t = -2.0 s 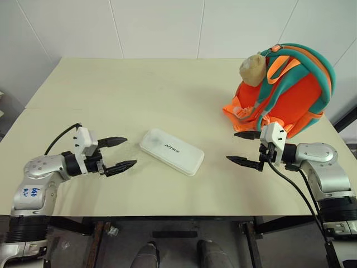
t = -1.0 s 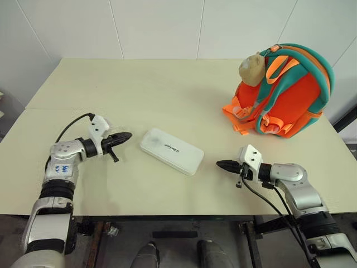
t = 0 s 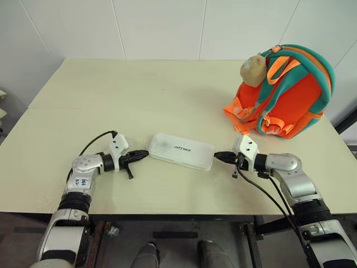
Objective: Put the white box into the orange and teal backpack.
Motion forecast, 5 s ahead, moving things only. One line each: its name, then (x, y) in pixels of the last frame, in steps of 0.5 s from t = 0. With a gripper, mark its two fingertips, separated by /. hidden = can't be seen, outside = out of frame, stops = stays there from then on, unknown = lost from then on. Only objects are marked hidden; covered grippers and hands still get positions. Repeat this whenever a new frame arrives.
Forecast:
white box: (182, 152) (180, 152) (182, 152) (183, 154) (183, 157) (186, 157) stops
left gripper: (148, 152)/(149, 154) (154, 156)/(154, 158) (146, 142)/(146, 143) (153, 143)/(153, 145) (153, 148)/(154, 150) (152, 151)/(154, 155) (152, 155)/(155, 159) (143, 153)/(151, 158) (149, 153)/(157, 151) (157, 154)/(165, 153) (165, 156)/(173, 154)
right gripper: (214, 154)/(214, 156) (216, 157)/(216, 159) (214, 159)/(214, 160) (214, 161)/(214, 163) (215, 162)/(215, 165) (219, 158)/(218, 163) (223, 154)/(221, 161) (230, 147)/(227, 164) (226, 148)/(223, 167) (222, 148)/(218, 168) (218, 149)/(214, 169)

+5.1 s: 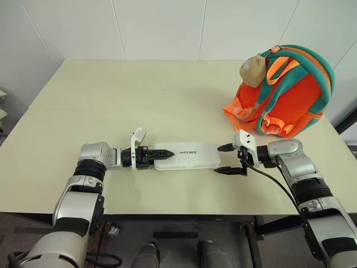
white box: (187, 156) (180, 153) (169, 147) (161, 150) (154, 151) (156, 147) (149, 142) (120, 133) (119, 131) (146, 124) (178, 121)
orange and teal backpack: (284, 92) (283, 92) (282, 91) (275, 90) (269, 89) (264, 87) (249, 87) (214, 103) (213, 130) stops
beige plush zipper charm: (253, 70) (252, 70) (250, 70) (245, 65) (239, 61) (235, 60) (217, 67) (182, 94) (183, 128) (182, 128) (180, 129)
left gripper: (166, 156)/(175, 154) (160, 157)/(167, 156) (152, 155)/(157, 153) (145, 159)/(150, 157) (139, 161)/(144, 159) (141, 157)/(145, 156) (134, 153)/(138, 151) (106, 145)/(110, 143) (104, 145)/(108, 142) (131, 133)/(133, 136) (164, 123)/(164, 131)
right gripper: (217, 149)/(213, 170) (250, 128)/(238, 146) (289, 102)/(267, 116) (271, 93)/(251, 103) (252, 89)/(234, 97) (237, 87)/(219, 92) (222, 89)/(210, 87) (208, 110)/(200, 109) (219, 149)/(214, 155) (215, 150)/(209, 157) (212, 152)/(206, 160)

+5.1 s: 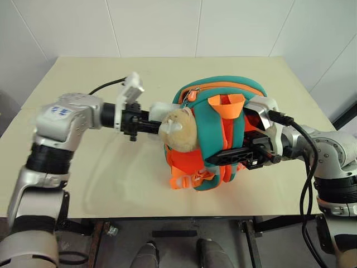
beige plush zipper charm: (179, 130) (179, 130) (179, 129) (180, 129) (179, 130) (164, 117) (156, 118) (155, 120) (160, 123) (164, 121) (146, 115)
left gripper: (170, 121)/(170, 130) (174, 120)/(173, 135) (167, 120)/(166, 142) (166, 119)/(165, 149) (176, 117)/(178, 145) (151, 109)/(153, 125) (138, 129)/(140, 139) (135, 118)/(140, 139) (150, 110)/(155, 138) (158, 110)/(165, 132) (141, 108)/(149, 123)

